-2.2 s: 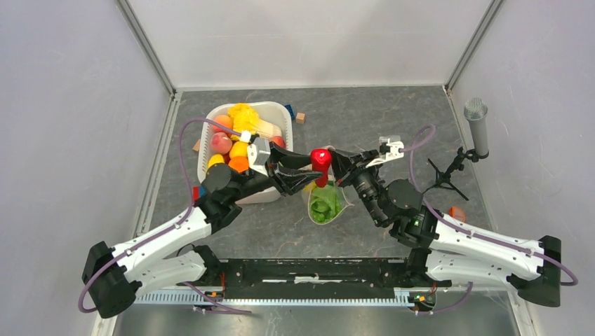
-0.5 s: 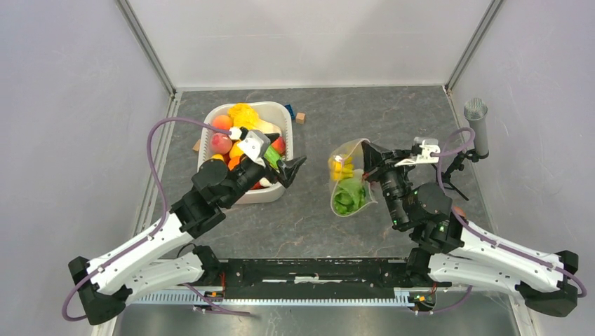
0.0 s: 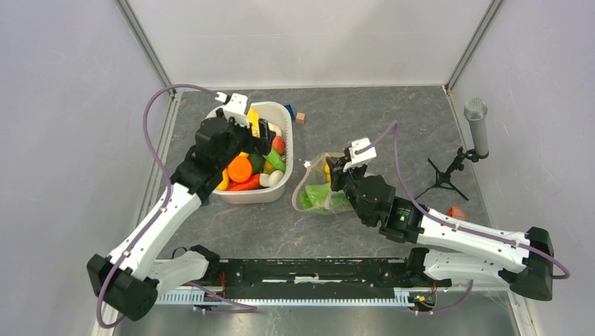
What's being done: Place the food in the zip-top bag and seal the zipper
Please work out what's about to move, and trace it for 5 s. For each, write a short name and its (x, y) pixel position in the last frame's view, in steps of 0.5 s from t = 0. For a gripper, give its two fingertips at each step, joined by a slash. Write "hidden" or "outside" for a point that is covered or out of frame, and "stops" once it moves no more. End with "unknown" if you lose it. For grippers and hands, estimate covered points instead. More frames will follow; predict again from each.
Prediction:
clear zip-top bag: (331, 184) (348, 187) (353, 183) (355, 181) (355, 181) (356, 181) stops
orange: (240, 169) (240, 171) (248, 169) (268, 173) (269, 173) (269, 173) (269, 173) (269, 173) (267, 174) (262, 177) (262, 177)
green lettuce: (323, 197) (334, 200) (336, 195) (337, 193) (339, 193) (341, 194) (342, 198) stops
yellow banana bunch: (336, 171) (348, 170) (354, 166) (363, 162) (362, 162) (356, 164) stops
yellow and white napa cabbage: (253, 122) (253, 122) (253, 122) (253, 122) (253, 122) (253, 122) (253, 125) (254, 127) (256, 128) (255, 133) (255, 136)
robot's left gripper: (248, 125)/(274, 132) (234, 152)/(260, 155) (244, 172)/(265, 170) (255, 165)/(273, 170) (234, 148)/(257, 149) (234, 146)/(255, 145) (231, 119)/(258, 116) (247, 121)/(258, 120) (263, 110)/(264, 110) (254, 128)/(273, 130) (232, 126)/(258, 127)
robot's right gripper: (329, 156)/(329, 156) (335, 165)/(335, 165) (339, 160)/(339, 160) (339, 159)/(339, 159) (340, 158)/(340, 158) (341, 157)/(341, 157) (342, 160)/(342, 160) stops

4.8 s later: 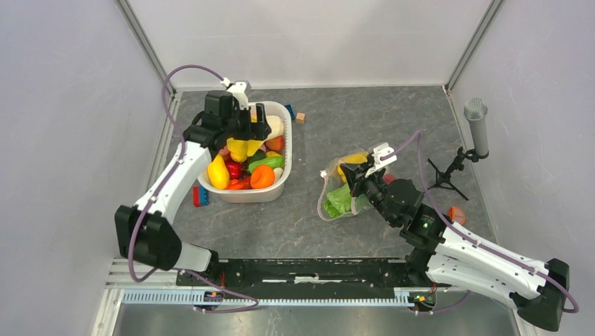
clear zip-top bag: (357, 186) (357, 186) (357, 186) (355, 187) (355, 187) (355, 187) (355, 187) (347, 187) (333, 185) (329, 183) (329, 182)
small red fruit: (390, 182) (390, 182) (391, 183) (389, 183) (389, 183) (389, 183) (388, 183) (383, 183) hidden (355, 185) (353, 186)
yellow mango: (218, 172) (218, 172) (218, 172) (220, 174) (220, 175) (221, 174) (216, 163) (232, 147) (264, 148) (296, 160) (306, 163)
green lettuce: (343, 201) (343, 202) (344, 203) (342, 204) (342, 204) (342, 204) (342, 204) (336, 203) (326, 198) (322, 197) (321, 196)
yellow banana bunch: (355, 166) (355, 166) (355, 166) (353, 167) (353, 167) (353, 167) (353, 167) (346, 168) (331, 170) (324, 170) (324, 170)
robot's left gripper: (247, 128)/(270, 130) (218, 140)/(244, 139) (208, 137)/(234, 142) (209, 174)/(235, 171) (208, 170)/(233, 164) (212, 170)/(227, 166) (204, 148)/(220, 142) (239, 135)/(251, 134) (255, 129)/(263, 132) (300, 145)/(307, 154) (319, 154)/(330, 166)
robot's right gripper: (342, 164)/(342, 164) (341, 165)/(341, 165) (342, 166)/(342, 166) (339, 168)/(339, 168) (339, 167)/(339, 167) (339, 167)/(339, 167) (339, 168)/(339, 168) (332, 166)/(332, 166) (324, 155)/(324, 155) (323, 146)/(323, 146) (324, 142)/(324, 142)

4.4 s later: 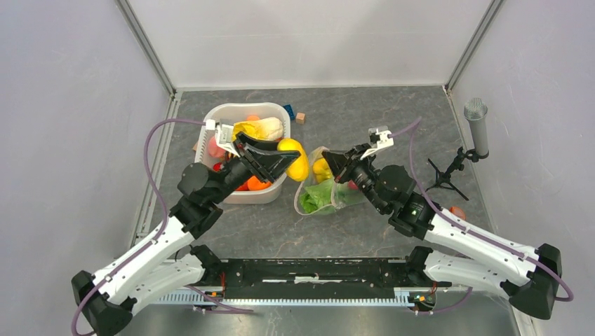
clear zip-top bag: (329, 184) (329, 183) (329, 181) (329, 180) (323, 178) (327, 181) (343, 190) (349, 194) (337, 196) (332, 196) (332, 196)
yellow mango: (294, 160) (303, 162) (312, 165) (321, 167) (323, 166) (323, 169) (325, 177) (325, 183) (320, 183) stops
green lettuce: (322, 197) (321, 196) (321, 196) (321, 196) (316, 194) (326, 198) (351, 206) (359, 209) (344, 210) (336, 211) (334, 210)
yellow banana bunch: (324, 170) (324, 170) (323, 170) (323, 171) (317, 171) (315, 176) (321, 187) (323, 193) (317, 192) stops
robot's left gripper: (292, 143)/(298, 150) (317, 152)/(327, 163) (319, 155)/(332, 168) (319, 157)/(334, 173) (311, 151)/(333, 174) (280, 150)/(305, 170) (252, 153)/(280, 164) (235, 149)/(265, 153) (249, 167)/(274, 171) (252, 174)/(275, 177) (252, 172)/(270, 175)
robot's right gripper: (324, 151)/(324, 151) (323, 143)/(323, 143) (325, 143)/(325, 143) (329, 145)/(329, 145) (330, 144)/(330, 144) (337, 143)/(338, 143) (339, 163)/(339, 163) (367, 152)/(367, 152) (340, 160)/(340, 160) stops

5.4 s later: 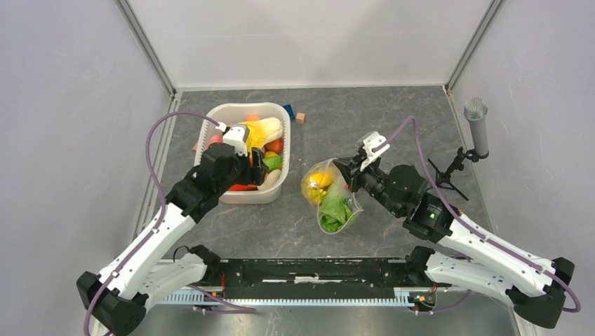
clear zip-top bag: (332, 195) (333, 190) (331, 187) (332, 184) (331, 181) (332, 183) (332, 184) (330, 184) (324, 181) (318, 177) (309, 184)
small red fruit: (346, 188) (348, 187) (352, 187) (358, 188) (359, 188) (356, 186) (354, 185) (354, 186) (343, 191) (332, 196) (319, 206)
yellow mango: (319, 180) (323, 175) (322, 170) (324, 168) (322, 166) (323, 168) (323, 168) (323, 168) (318, 167) (311, 166) (304, 168)
orange: (249, 166) (283, 164) (322, 186) (324, 176) (327, 171) (330, 167) (331, 166) (333, 166) (328, 166) (323, 167) (318, 175)
green lettuce: (335, 209) (337, 205) (325, 205) (324, 201) (321, 196) (326, 199) (327, 200) (324, 198) (318, 194) (312, 190) (298, 195)
yellow banana bunch: (314, 190) (318, 186) (321, 177) (320, 174) (317, 171) (319, 175) (320, 177) (321, 175) (313, 173) (304, 171) (296, 172)
robot's left gripper: (248, 165)/(267, 168) (280, 155)/(293, 163) (321, 174)/(328, 191) (321, 166)/(334, 182) (316, 160)/(333, 177) (312, 160)/(329, 183) (300, 184)/(316, 198) (307, 194)/(309, 194) (300, 181)/(300, 181) (303, 166)/(303, 166) (288, 168)/(288, 168)
robot's right gripper: (335, 158)/(335, 158) (336, 154)/(336, 154) (328, 150)/(328, 150) (331, 149)/(331, 149) (330, 150)/(330, 150) (331, 149)/(331, 149) (333, 150)/(333, 149) (333, 151)/(333, 151) (325, 172)/(333, 162) (349, 152)/(363, 141) (348, 138)/(355, 135)

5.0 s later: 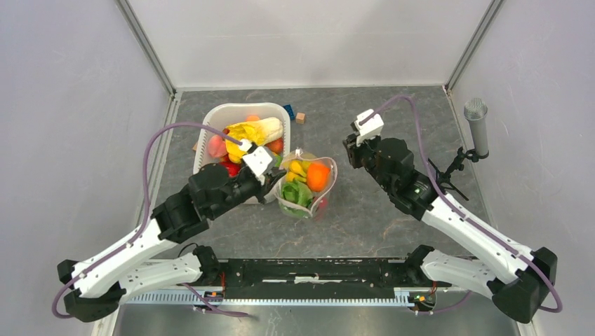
clear zip-top bag: (308, 186) (305, 194) (321, 193) (304, 204) (310, 202) (307, 202) (306, 201) (306, 200) (308, 197) stops
small red fruit: (318, 207) (315, 220) (321, 214) (294, 222) (302, 221) (301, 222) (300, 222) (299, 220) (298, 218) stops
yellow mango: (303, 169) (310, 178) (339, 180) (323, 194) (338, 198) (334, 199) (331, 198) (330, 196) (329, 194) stops
orange: (318, 176) (316, 193) (344, 196) (322, 216) (325, 218) (323, 217) (323, 217) (324, 215) (324, 210) (323, 204) (323, 204)
green lettuce: (297, 196) (297, 203) (307, 201) (289, 203) (290, 197) (289, 199) (289, 200) (290, 200) (288, 196) (287, 188) (287, 186)
yellow banana bunch: (296, 173) (304, 180) (342, 183) (329, 199) (346, 209) (341, 209) (339, 208) (339, 207) (340, 204) stops
robot's left gripper: (286, 170)/(286, 170) (302, 175)/(302, 175) (316, 166)/(316, 166) (313, 174)/(313, 174) (313, 176)/(313, 176) (314, 175)/(314, 175) (316, 172)/(316, 172) (316, 171)/(316, 171) (317, 170)/(317, 170) (313, 153)/(316, 178) (318, 136)/(320, 168)
robot's right gripper: (344, 141)/(350, 137) (313, 186)/(315, 177) (336, 190)/(341, 173) (329, 194)/(335, 170) (323, 200)/(325, 177) (323, 197)/(326, 178) (327, 190)/(329, 180) (329, 183)/(330, 179) (331, 179)/(331, 179) (336, 166)/(336, 166) (335, 164)/(335, 164)

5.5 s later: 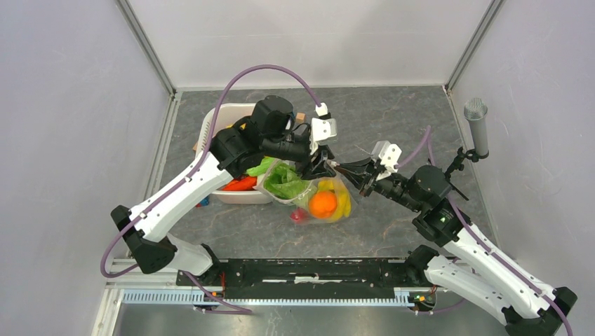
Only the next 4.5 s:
green lettuce: (286, 183) (285, 184) (284, 184) (287, 186) (289, 187) (289, 187) (289, 188) (291, 190) (295, 194) (296, 194)
yellow banana bunch: (340, 201) (340, 201) (340, 201) (344, 205) (346, 208) stops
robot's left gripper: (334, 159)/(336, 174) (333, 164)/(333, 165) (332, 165)/(332, 166) (331, 169)/(331, 170) (330, 169)/(330, 170) (330, 165)/(331, 173) (329, 170)/(329, 170) (322, 171)/(322, 171) (310, 176)/(310, 176) (319, 174)/(319, 174)
robot's right gripper: (335, 164)/(335, 164) (335, 165)/(335, 165) (330, 176)/(335, 164) (328, 178)/(332, 166) (329, 172)/(329, 172) (327, 171)/(327, 171) (329, 169)/(329, 169) (330, 170)/(330, 170) (335, 171)/(335, 171) (324, 185)/(329, 164)

